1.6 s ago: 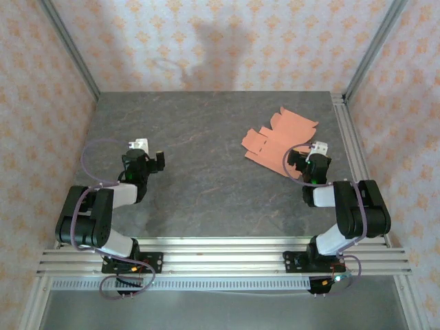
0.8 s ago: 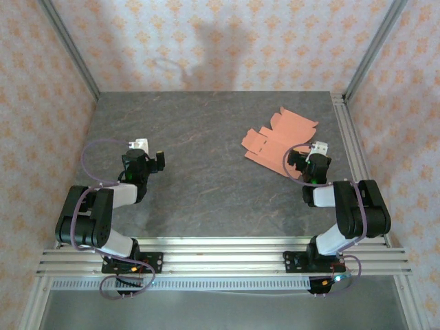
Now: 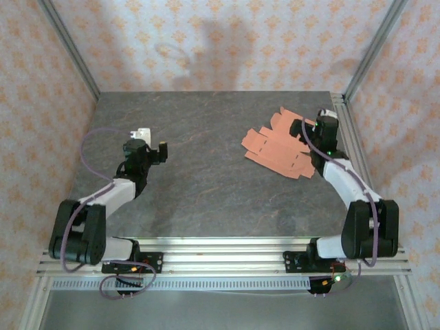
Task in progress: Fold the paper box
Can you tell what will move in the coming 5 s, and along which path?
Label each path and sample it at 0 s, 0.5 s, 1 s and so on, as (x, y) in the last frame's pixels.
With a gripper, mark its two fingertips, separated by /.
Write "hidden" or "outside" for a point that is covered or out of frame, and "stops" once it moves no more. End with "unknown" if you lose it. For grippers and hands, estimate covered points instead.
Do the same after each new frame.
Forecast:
salmon cardboard box blank: (281, 144) (281, 144) (280, 145) (271, 150) (263, 155) (259, 157) (257, 156) (248, 156) (240, 146) (241, 146) (236, 148)
robot's left gripper: (136, 144)/(161, 143) (155, 132)/(180, 133) (150, 136)/(175, 133) (143, 143)/(167, 134) (178, 129)/(202, 126) (246, 126)/(257, 128) (249, 141)/(258, 142) (226, 156)/(236, 155) (226, 173)/(237, 172) (230, 131)/(240, 131) (216, 144)/(228, 143)
robot's right gripper: (298, 124)/(321, 133) (266, 142)/(288, 145) (251, 151)/(271, 152) (239, 164)/(257, 159) (247, 165)/(269, 162) (263, 176)/(283, 182) (262, 170)/(279, 180) (263, 150)/(280, 159) (253, 135)/(270, 144) (266, 142)/(286, 149) (271, 160)/(292, 168)

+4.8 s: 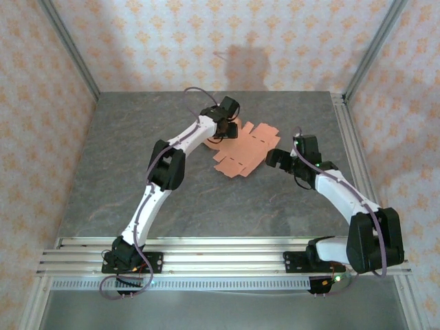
salmon cardboard box blank: (239, 144) (231, 154) (222, 164) (215, 172) (215, 173) (216, 174) (217, 176) (221, 178) (224, 180) (223, 179) (219, 177)
robot's left gripper: (222, 135)/(232, 134) (204, 163)/(217, 158) (201, 170)/(221, 159) (196, 168)/(205, 164) (193, 175)/(202, 170) (191, 177)/(200, 171) (182, 178)/(198, 170) (201, 180)/(214, 174) (214, 180)/(219, 178) (214, 179)/(220, 176) (200, 176)/(211, 171)
robot's right gripper: (270, 158)/(291, 164) (272, 157)/(292, 167) (265, 152)/(278, 162) (249, 165)/(260, 174) (245, 169)/(252, 175) (245, 174)/(245, 174) (250, 167)/(250, 167) (255, 167)/(255, 167) (252, 170)/(254, 169) (257, 174)/(258, 174) (255, 172)/(255, 172)

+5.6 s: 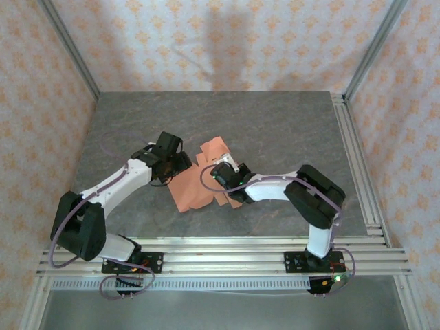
salmon cardboard box blank: (209, 177) (208, 175) (203, 177) (204, 178) (202, 176) (197, 179) (195, 184) (196, 184) (195, 182) stops
robot's left gripper: (170, 172)/(185, 163) (165, 174)/(182, 164) (165, 174)/(181, 165) (166, 173)/(183, 163) (172, 149)/(191, 141) (184, 130)/(204, 125) (196, 135)/(212, 133) (203, 142)/(217, 139) (201, 146)/(216, 144) (203, 151)/(213, 149) (209, 151)/(212, 150)
robot's right gripper: (240, 169)/(240, 169) (237, 169)/(237, 169) (233, 170)/(233, 170) (235, 167)/(235, 167) (232, 163)/(232, 163) (226, 163)/(226, 163) (225, 166)/(225, 166) stops

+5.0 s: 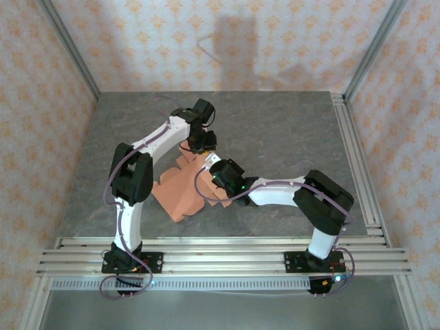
robot's left gripper: (209, 151)/(212, 150) (210, 150)/(212, 150) (209, 149)/(213, 148) (185, 144)/(205, 137) (166, 156)/(173, 153) (171, 160)/(177, 157) (177, 160)/(184, 157) (185, 166)/(189, 164) (173, 152)/(176, 150) (179, 157)/(181, 156) (187, 160)/(189, 159)

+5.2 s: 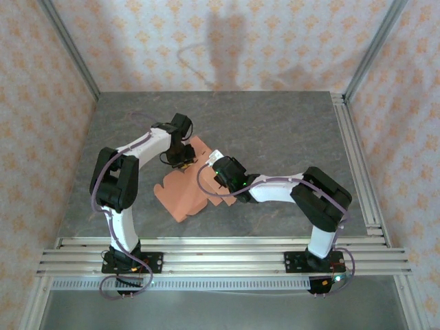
salmon cardboard box blank: (196, 179) (196, 180) (196, 181) (196, 184) (196, 186) (196, 186) (196, 185) (197, 185) (198, 185) (203, 179) (211, 170)
robot's left gripper: (187, 165)/(190, 164) (191, 169)/(193, 168) (187, 158)/(194, 154) (159, 159)/(177, 148) (156, 160)/(177, 150) (157, 159)/(178, 150) (157, 159)/(178, 150) (158, 160)/(179, 151) (159, 160)/(179, 151) (151, 162)/(173, 151) (148, 156)/(169, 144)
robot's right gripper: (225, 164)/(225, 164) (225, 164)/(225, 164) (226, 164)/(226, 164) (223, 167)/(224, 167) (221, 170)/(231, 161) (226, 168)/(235, 164) (227, 172)/(230, 170) (226, 172)/(228, 170) (226, 172)/(226, 172) (229, 164)/(229, 164) (237, 153)/(238, 153)

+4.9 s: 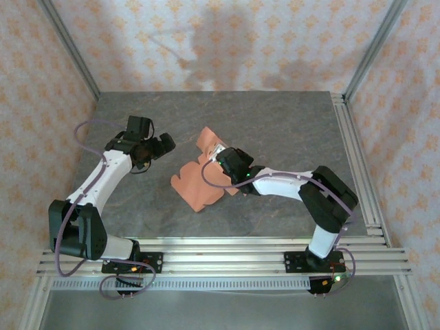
robot's left gripper: (149, 158)/(169, 145) (150, 149)/(170, 137) (157, 138)/(176, 127) (169, 123)/(185, 115) (192, 131)/(201, 128) (194, 145)/(202, 142) (195, 148)/(204, 145) (192, 153)/(202, 150) (188, 149)/(198, 148) (188, 156)/(198, 156) (188, 155)/(198, 155)
robot's right gripper: (237, 155)/(237, 155) (236, 152)/(236, 152) (232, 152)/(232, 151) (229, 154)/(229, 154) (228, 156)/(228, 156) (228, 157)/(228, 157) (234, 157)/(234, 157) (234, 156)/(234, 156) (233, 155)/(233, 155) (232, 155)/(232, 154) (229, 154)/(229, 154)

